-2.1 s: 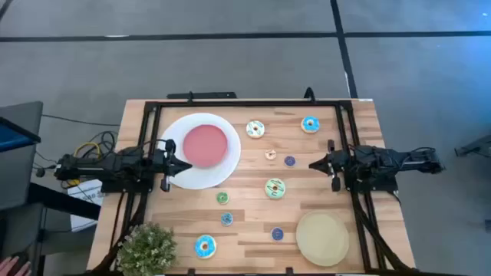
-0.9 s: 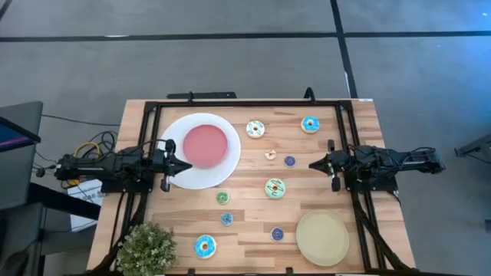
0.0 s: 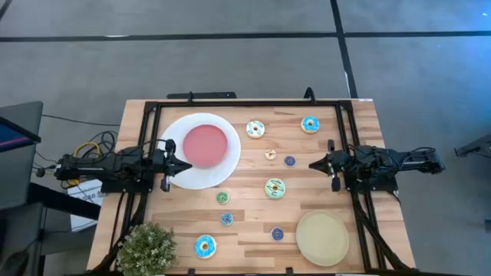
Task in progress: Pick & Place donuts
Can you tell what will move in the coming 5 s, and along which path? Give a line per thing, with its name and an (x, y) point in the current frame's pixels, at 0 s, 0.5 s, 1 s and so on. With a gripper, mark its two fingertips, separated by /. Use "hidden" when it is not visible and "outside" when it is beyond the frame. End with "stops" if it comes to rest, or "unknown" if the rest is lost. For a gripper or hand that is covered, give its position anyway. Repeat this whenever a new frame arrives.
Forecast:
robot's left gripper: (192, 166)/(192, 166) (192, 166)/(192, 166) (190, 149)/(190, 149) (191, 156)/(191, 156) (200, 174)/(200, 174) (219, 175)/(218, 179) (225, 177)/(223, 194) (224, 184)/(221, 203) (227, 187)/(222, 205) (225, 192)/(221, 208) (223, 197)/(221, 207)

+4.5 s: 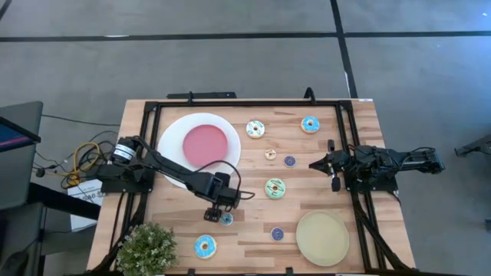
robot's left gripper: (225, 192)/(221, 208) (223, 197)/(221, 207) (225, 192)/(225, 202) (222, 158)/(223, 167) (204, 132)/(209, 138) (206, 128)/(212, 133) (208, 130)/(214, 134) (206, 131)/(216, 135) (212, 124)/(219, 125) (236, 180)/(236, 180) (235, 199)/(235, 199)

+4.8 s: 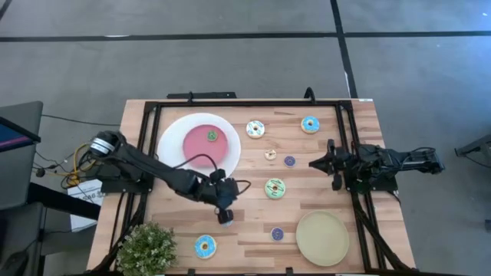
large blue frosted donut: (310, 124) (310, 124) (310, 124) (310, 124) (309, 124) (308, 123) (307, 126) (309, 138) (317, 179) hidden hidden
robot's left gripper: (237, 198)/(237, 198) (226, 193)/(226, 193) (206, 163)/(206, 163) (198, 156)/(198, 156) stops
robot's right gripper: (309, 165)/(308, 165) (307, 150)/(307, 149) (299, 123)/(301, 122) (308, 120)/(319, 118) (308, 126)/(317, 124) (307, 124)/(314, 123) (308, 125)/(313, 124) (309, 133)/(315, 132) (319, 179)/(325, 178) (326, 242)/(332, 241) (336, 245)/(342, 243)

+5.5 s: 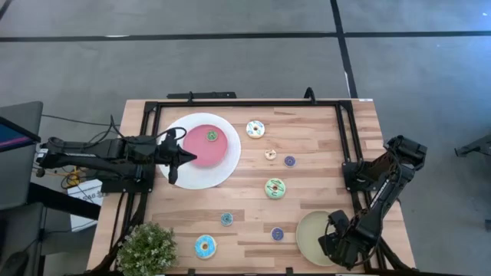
robot's right gripper: (337, 242)/(345, 239) (337, 243)/(347, 239) (318, 214)/(326, 210) (296, 176)/(307, 170) (284, 159)/(301, 153) (281, 165)/(298, 158) (280, 164)/(293, 159) (282, 164)/(292, 161) (279, 159)/(288, 157) (227, 142)/(233, 139) (209, 145)/(215, 138)

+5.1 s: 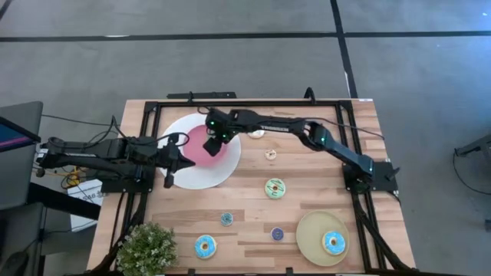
robot's left gripper: (196, 164)/(196, 164) (195, 165)/(195, 165) (195, 164)/(195, 164) (197, 158)/(197, 158) (208, 160)/(208, 160) (225, 169)/(225, 169) (242, 182)/(242, 182) (241, 176)/(242, 179) (235, 173)/(238, 185) (235, 185)/(235, 201) (235, 208)/(236, 223)
robot's right gripper: (210, 146)/(216, 140) (216, 144)/(223, 138) (216, 144)/(223, 137) (231, 134)/(238, 125) (243, 153)/(247, 143) (284, 175)/(288, 167) (307, 184)/(307, 177) (313, 185)/(312, 180) (314, 185)/(313, 180) (315, 185)/(314, 180) (318, 184)/(318, 179)

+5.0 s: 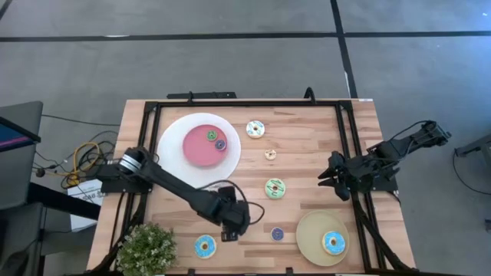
robot's left gripper: (235, 208)/(236, 223) (226, 210)/(228, 224) (226, 211)/(227, 225) (225, 211)/(227, 225) (224, 213)/(226, 226) (226, 213)/(228, 225) (226, 215)/(228, 224) (255, 181)/(258, 190) (220, 142)/(224, 150) (196, 137)/(203, 141) (195, 136)/(202, 140)
robot's right gripper: (318, 184)/(318, 179) (318, 184)/(318, 179) (318, 184)/(318, 179) (318, 184)/(318, 179) (319, 184)/(318, 179) (319, 184)/(318, 179) (319, 184)/(318, 179) (318, 184)/(318, 179) (316, 177)/(317, 173) (314, 167)/(316, 164) (314, 166)/(316, 163)

